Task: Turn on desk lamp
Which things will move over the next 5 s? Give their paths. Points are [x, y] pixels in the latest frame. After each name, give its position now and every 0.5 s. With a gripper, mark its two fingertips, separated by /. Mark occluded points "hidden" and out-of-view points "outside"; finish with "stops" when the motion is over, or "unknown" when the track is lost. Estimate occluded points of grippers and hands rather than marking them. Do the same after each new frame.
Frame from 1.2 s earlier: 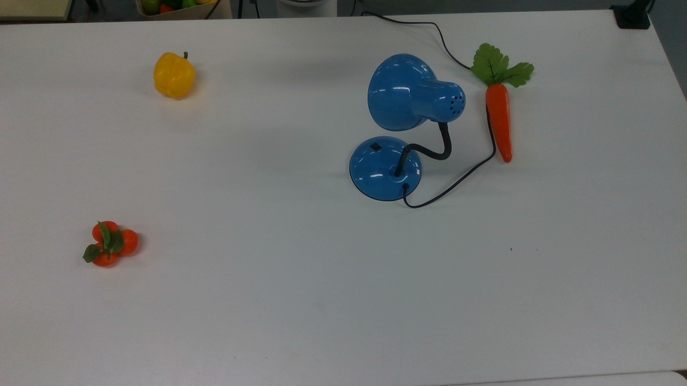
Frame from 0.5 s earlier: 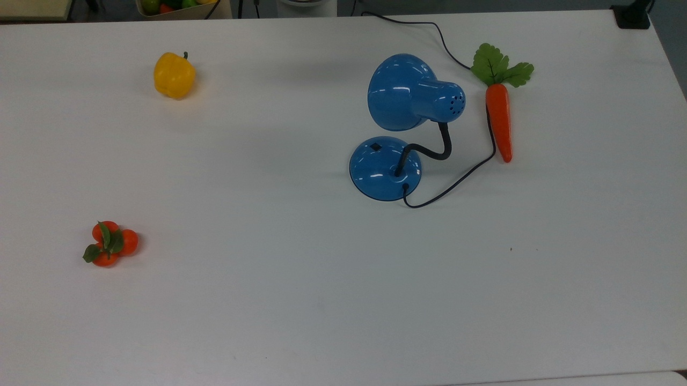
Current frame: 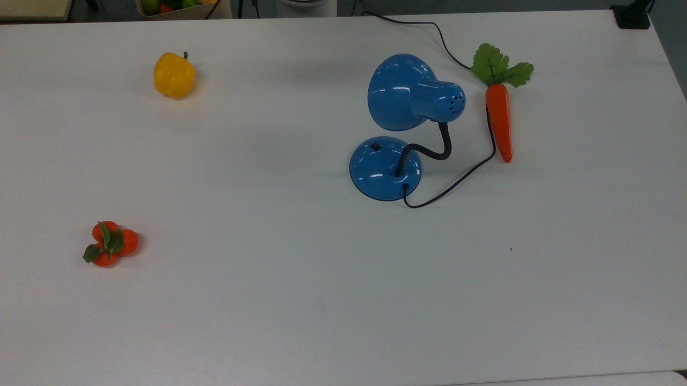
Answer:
black robot gripper: outside outside outside [284, 57]/[288, 57] [319, 95]/[324, 95] [351, 132]/[355, 132] [371, 147]/[376, 146] [382, 143]/[386, 142] [381, 144]/[386, 143] [380, 148]/[385, 147] [379, 151]/[384, 150]

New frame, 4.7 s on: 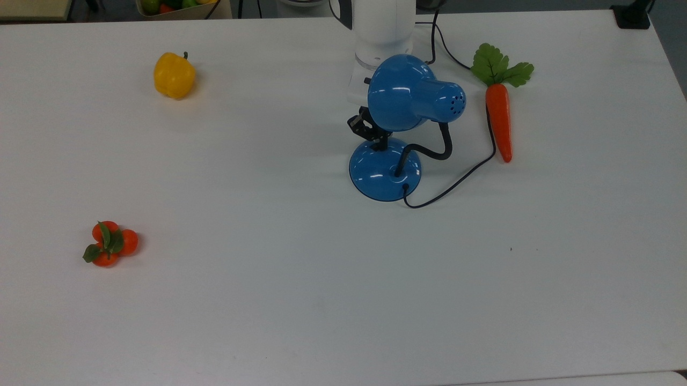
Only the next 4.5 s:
black robot gripper: [380, 150]/[384, 149] [379, 151]/[383, 150] [377, 152]/[381, 151] [377, 152]/[381, 151] [377, 155]/[381, 154] [374, 154]/[378, 154] [346, 127]/[350, 127] [285, 68]/[289, 68] [241, 35]/[248, 36] [267, 24]/[269, 24]

